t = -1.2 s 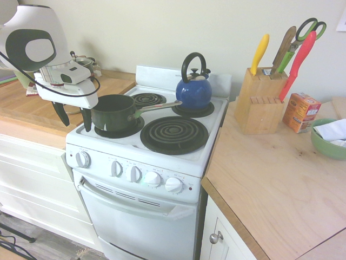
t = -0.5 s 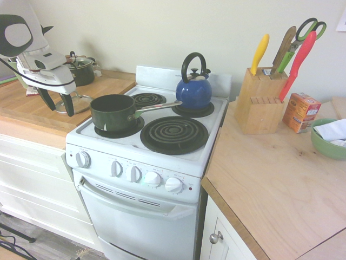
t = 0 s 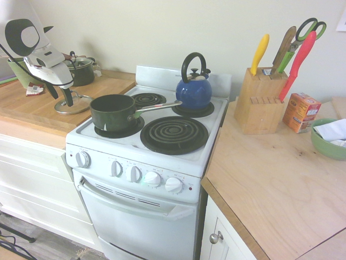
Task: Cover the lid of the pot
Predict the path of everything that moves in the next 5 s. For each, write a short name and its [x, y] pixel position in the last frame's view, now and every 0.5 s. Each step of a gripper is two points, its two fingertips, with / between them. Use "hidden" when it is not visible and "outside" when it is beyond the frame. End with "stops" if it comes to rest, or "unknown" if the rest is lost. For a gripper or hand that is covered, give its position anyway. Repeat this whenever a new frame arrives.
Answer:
glass lid with metal handle: [74, 103] [74, 103] [74, 103] [74, 103] [74, 103] [74, 104] [76, 104] [82, 98] [90, 89] [99, 79] [106, 85]
gripper: [69, 105]/[56, 98] [69, 96]/[58, 89] [78, 96]/[68, 91] [80, 100]/[70, 96] [76, 101]/[69, 98] [76, 100]/[73, 99] [76, 99]/[76, 99] [77, 92]/[77, 92] [77, 71]/[77, 71] [98, 69]/[98, 69] [101, 84]/[101, 84]

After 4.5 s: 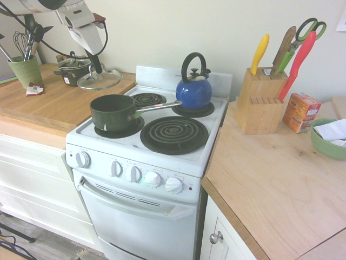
glass lid with metal handle: [99, 79] [106, 86] [113, 93] [115, 91] [114, 91] [109, 93] [105, 94] [109, 97] [113, 94] [114, 96] [113, 100]
gripper: [99, 70]/[99, 70] [102, 85]/[102, 85] [111, 88]/[111, 88] [119, 84]/[119, 84] [113, 89]/[113, 89] [117, 93]/[117, 93] [106, 87]/[106, 87] [112, 90]/[112, 90] [114, 84]/[114, 84] [113, 91]/[113, 91] [117, 95]/[117, 95]

